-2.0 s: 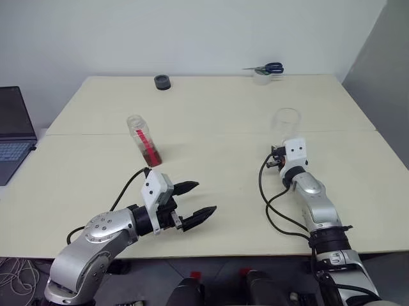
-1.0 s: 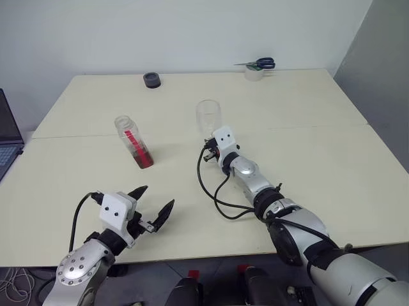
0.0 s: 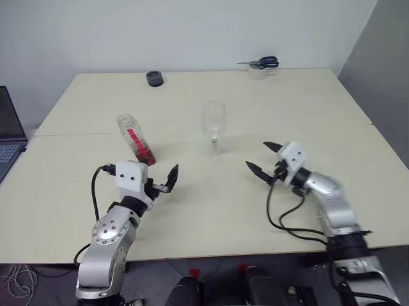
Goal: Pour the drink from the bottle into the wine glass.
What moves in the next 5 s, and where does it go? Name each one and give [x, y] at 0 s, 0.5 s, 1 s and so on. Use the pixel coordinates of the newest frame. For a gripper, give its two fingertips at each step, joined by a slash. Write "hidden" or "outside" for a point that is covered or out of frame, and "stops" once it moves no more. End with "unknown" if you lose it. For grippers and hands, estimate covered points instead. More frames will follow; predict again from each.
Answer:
clear wine glass: [215, 129] [219, 129] stops
clear bottle with red stripe: [137, 140] [142, 138] [145, 137] [145, 137] [145, 137] [145, 137] [144, 136] [143, 137] [141, 138] [156, 114] [173, 84]
left gripper: [143, 162]/[178, 164] [136, 157]/[167, 157] [128, 153]/[161, 153] [129, 150]/[161, 149] [130, 145]/[161, 143] [129, 138]/[160, 136] [128, 132]/[156, 130] [130, 132]/[153, 129] [133, 131]/[150, 129] [151, 105]/[168, 109] [173, 74]/[190, 85]
right gripper: [245, 161]/[263, 143] [249, 185]/[254, 148] [249, 194]/[251, 156] [247, 177]/[253, 142] [245, 166]/[254, 134] [244, 168]/[254, 136] [247, 169]/[257, 137] [247, 169]/[257, 138] [247, 170]/[257, 139] [249, 151]/[265, 124] [251, 129]/[275, 107]

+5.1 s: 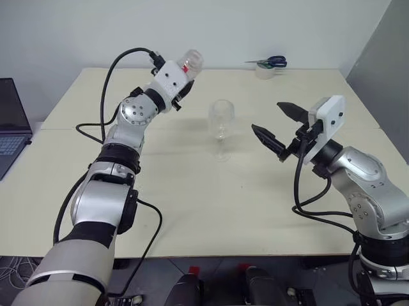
clear bottle with red stripe: [177, 78] [185, 83] [185, 88] [185, 89] [183, 87] [183, 87] [183, 86] [183, 84] [183, 82] stops
left gripper: [177, 68]/[194, 80] [192, 67]/[196, 85] [194, 73]/[195, 92] [196, 75]/[195, 95] [193, 74]/[193, 94] [194, 74]/[192, 95] [194, 74]/[192, 95] [194, 73]/[191, 94] [194, 71]/[190, 92] [195, 67]/[189, 89] [194, 67]/[189, 89]
right gripper: [252, 124]/[277, 103] [253, 122]/[278, 101] [253, 123]/[279, 101] [253, 122]/[279, 101] [255, 121]/[281, 100] [255, 121]/[280, 100] [248, 130]/[272, 106] stops

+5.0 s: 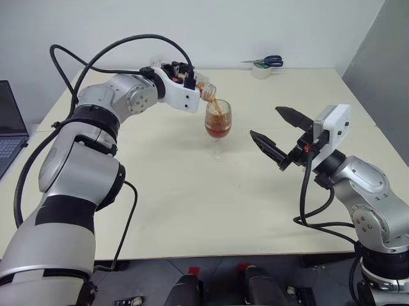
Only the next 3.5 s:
clear bottle with red stripe: [183, 78] [188, 70] [169, 55] [155, 108] [151, 128] [150, 132] [150, 136] [151, 136]
left gripper: [194, 67]/[189, 89] [196, 55]/[195, 76] [164, 47]/[188, 59] [144, 102]/[168, 103] [139, 125]/[163, 124] [137, 132]/[166, 132] [136, 140]/[169, 140] [137, 151]/[170, 151]
right gripper: [250, 131]/[275, 108] [251, 131]/[275, 108] [243, 138]/[266, 113] [240, 163]/[256, 134] [238, 168]/[254, 138] [238, 168]/[254, 138] [238, 168]/[254, 139] [244, 172]/[260, 145]

